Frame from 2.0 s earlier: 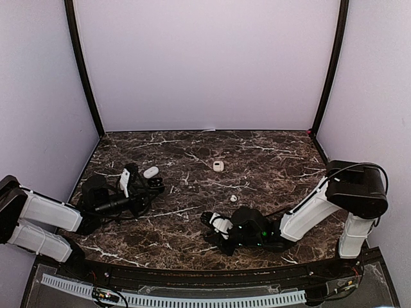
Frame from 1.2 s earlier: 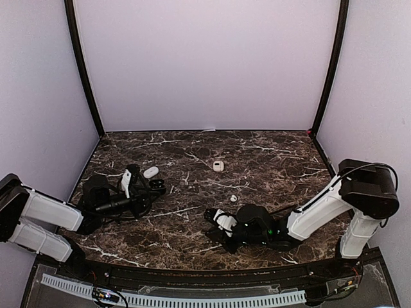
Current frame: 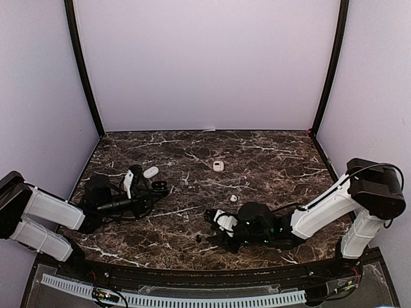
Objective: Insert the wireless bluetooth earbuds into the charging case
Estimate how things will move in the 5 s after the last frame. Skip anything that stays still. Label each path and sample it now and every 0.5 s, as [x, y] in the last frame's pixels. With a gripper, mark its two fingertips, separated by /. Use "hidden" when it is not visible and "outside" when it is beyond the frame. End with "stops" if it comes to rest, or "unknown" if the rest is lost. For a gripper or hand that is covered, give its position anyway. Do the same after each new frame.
black charging case: [159, 187] [159, 187] [160, 187] [160, 187] [160, 187] [160, 187] [162, 188] [166, 191] [170, 195] [172, 197] [173, 199]
left gripper: [163, 193]/[158, 186] [163, 193]/[158, 186] [164, 193]/[159, 186] [164, 193]/[159, 186] [164, 193]/[159, 186] [164, 194]/[159, 187] [166, 195]/[161, 188] [170, 199]/[166, 191] [174, 203]/[171, 195] [176, 205]/[173, 197] [177, 207]/[174, 199]
right gripper: [206, 240]/[212, 228] [198, 244]/[203, 233] [197, 241]/[200, 234] [199, 239]/[201, 235] [198, 238]/[200, 235] [197, 239]/[199, 235] [197, 238]/[199, 234] [201, 234]/[203, 231] [204, 230]/[206, 227] stops

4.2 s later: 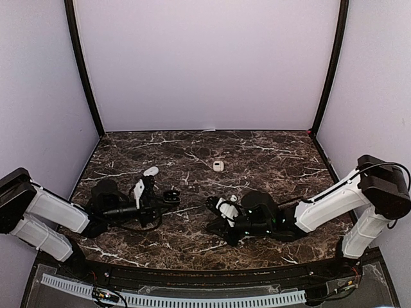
black charging case: [171, 196] [173, 198] [174, 199] [175, 201] [176, 203] [178, 205] [179, 207] [180, 209] [181, 210] [182, 212] [184, 214]
left gripper: [175, 204]/[172, 196] [176, 206]/[173, 198] [177, 208]/[175, 199] [178, 210]/[176, 201] [179, 212]/[177, 203] [180, 213]/[179, 205] [181, 215]/[180, 207] [182, 217]/[181, 209] [183, 219]/[183, 211] [184, 221]/[184, 213] [185, 223]/[185, 214]
right gripper: [205, 228]/[207, 226] [206, 229]/[207, 227] [206, 230]/[207, 228] [206, 231]/[207, 229] [206, 232]/[207, 229] [206, 233]/[207, 230] [206, 234]/[207, 231] [206, 235]/[207, 232] stops

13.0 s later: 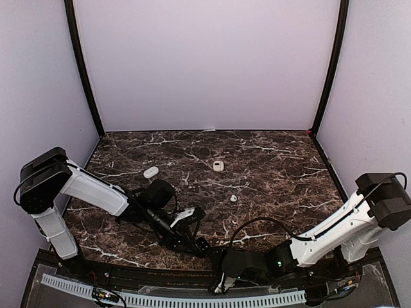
black charging case: [203, 244] [202, 243] [201, 243] [202, 239] [199, 233] [188, 222] [187, 221] [186, 219] [185, 218] stops
left gripper: [201, 253]/[206, 244] [200, 252]/[206, 244] [199, 251]/[205, 243] [200, 247]/[206, 239] [199, 241]/[203, 232] [190, 230]/[191, 221] [189, 228]/[189, 220] [188, 227]/[188, 218] [187, 226]/[187, 217] stops
right gripper: [207, 252]/[209, 249] [205, 251]/[207, 249] [204, 251]/[206, 248] [200, 236]/[201, 233] [199, 218]/[203, 214] [211, 206]/[219, 192] [208, 207]/[215, 195] [204, 210]/[210, 199] [200, 212]/[205, 203] [196, 214]/[200, 207] [193, 216]/[195, 211]

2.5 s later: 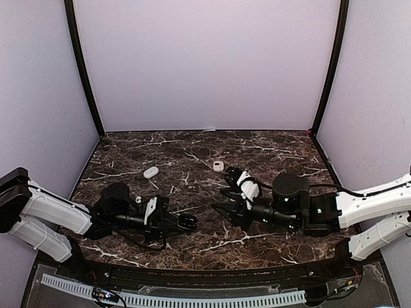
black charging case: [187, 222] [187, 221] [186, 219] [185, 218] [185, 216] [184, 215] [183, 213] [182, 213] [181, 215] [182, 215] [184, 215]
left gripper: [189, 230]/[190, 221] [188, 228]/[189, 219] [188, 227]/[188, 218] [187, 226]/[187, 217] [186, 225]/[186, 216] [185, 223]/[185, 214] [184, 222]/[184, 213] [183, 222]/[184, 213] [182, 224]/[183, 215] [184, 223]/[184, 214] [186, 222]/[186, 213]
right gripper: [211, 205]/[220, 191] [208, 208]/[215, 195] [204, 210]/[210, 199] [200, 212]/[205, 203] [196, 214]/[200, 207] [192, 216]/[195, 211] [189, 219]/[190, 215] [185, 218]/[187, 215] [201, 213]/[205, 203] [202, 215]/[205, 207] [201, 218]/[202, 213]

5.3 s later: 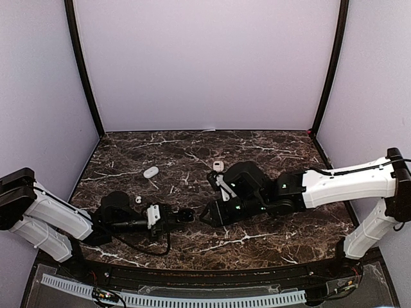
black charging case: [186, 215] [186, 217] [187, 218] [188, 219] stops
right gripper: [201, 219]/[200, 217] [196, 220]/[196, 217] [191, 221]/[191, 217] [191, 221]/[191, 217] [194, 219]/[194, 216] [197, 217]/[197, 214] [195, 217]/[195, 214] [193, 220]/[193, 216] [190, 221]/[190, 218] [189, 222]/[189, 219] [187, 223]/[187, 220]

